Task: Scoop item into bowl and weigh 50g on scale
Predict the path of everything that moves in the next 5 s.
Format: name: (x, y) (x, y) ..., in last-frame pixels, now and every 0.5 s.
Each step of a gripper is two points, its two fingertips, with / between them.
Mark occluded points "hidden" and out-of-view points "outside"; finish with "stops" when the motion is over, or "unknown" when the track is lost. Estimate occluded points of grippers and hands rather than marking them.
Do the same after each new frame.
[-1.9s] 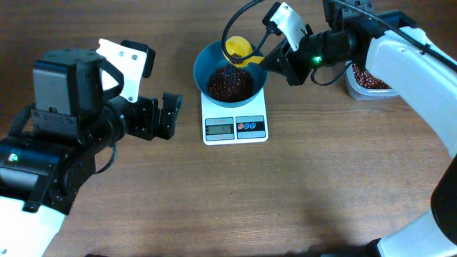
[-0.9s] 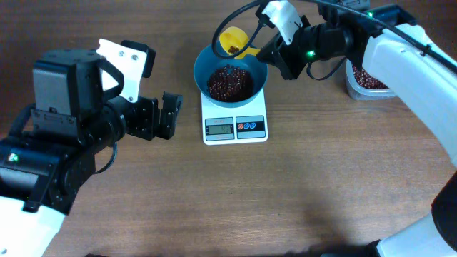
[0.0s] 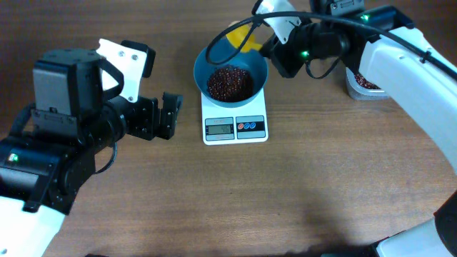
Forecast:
yellow measuring scoop: (250, 41) (374, 28) (388, 76) (391, 73) (337, 60) (257, 49) (253, 41) (248, 38) (243, 34) stops
robot's right gripper: (261, 50)/(262, 50) (386, 43)/(386, 43) (388, 86)/(388, 86) (393, 81)/(393, 81) (358, 55)/(358, 55) (261, 65)/(261, 65) (267, 50)/(267, 50) (262, 48)/(262, 48) (259, 45)/(259, 45) (259, 45)/(259, 45) (261, 42)/(261, 42)

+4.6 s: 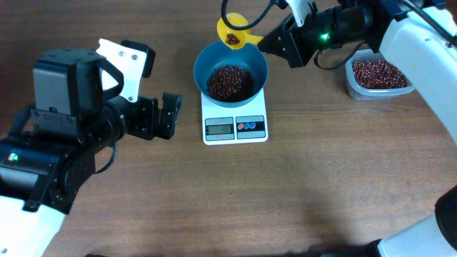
yellow measuring scoop: (243, 34) (246, 34) (251, 34) (248, 26) (246, 28) (248, 28) (246, 25) (246, 23) (248, 23) (245, 21) (240, 19)
robot's right gripper: (259, 45)/(259, 45) (259, 40)/(259, 40) (267, 44)/(267, 44) (265, 37)/(265, 37) stops

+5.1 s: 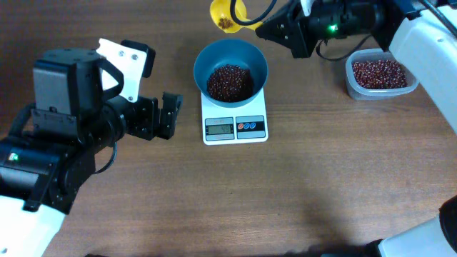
yellow measuring scoop: (239, 19) (240, 19) (262, 24) (360, 49) (418, 64) hidden (389, 62) (323, 143) (338, 151) (341, 153) (341, 153)
robot's right gripper: (258, 32)/(258, 32) (261, 39)/(261, 39) (262, 15)/(263, 15) (387, 59)/(387, 59) (408, 69)/(409, 69) (400, 56)/(400, 56) (386, 79)/(386, 79) (326, 155)/(326, 155) (329, 146)/(345, 171) (414, 76)/(449, 109) (405, 132)/outside

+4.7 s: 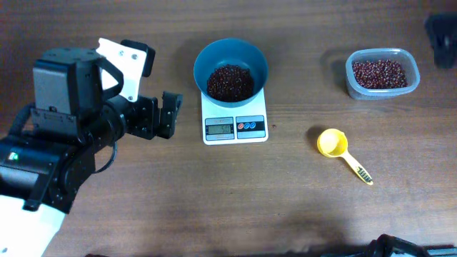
robot's left gripper: (132, 85)/(180, 98) (132, 85)/(180, 98) (132, 85)/(180, 98) (132, 85)/(180, 98) (132, 85)/(180, 98) (132, 85)/(180, 98) (132, 85)/(180, 98) (132, 85)/(180, 98) (132, 85)/(180, 98) (114, 89)/(166, 101) (86, 141)/(135, 139)
robot's right gripper: (430, 23)/outside (390, 156)/(454, 137) (371, 219)/(424, 192) (395, 211)/(456, 176) (340, 141)/(393, 125) (357, 126)/(409, 124) (358, 124)/(410, 123) (343, 127)/(392, 123) stops

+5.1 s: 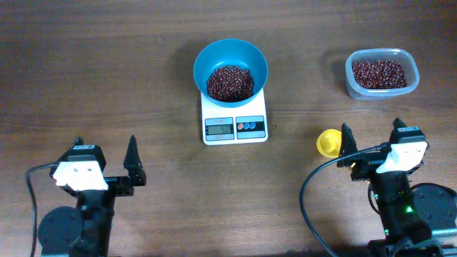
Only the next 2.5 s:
robot's left gripper: (83, 139)/(132, 137) (82, 138)/(132, 137) (83, 135)/(133, 134) (87, 138)/(136, 137) (94, 137)/(142, 138) (94, 137)/(142, 138)

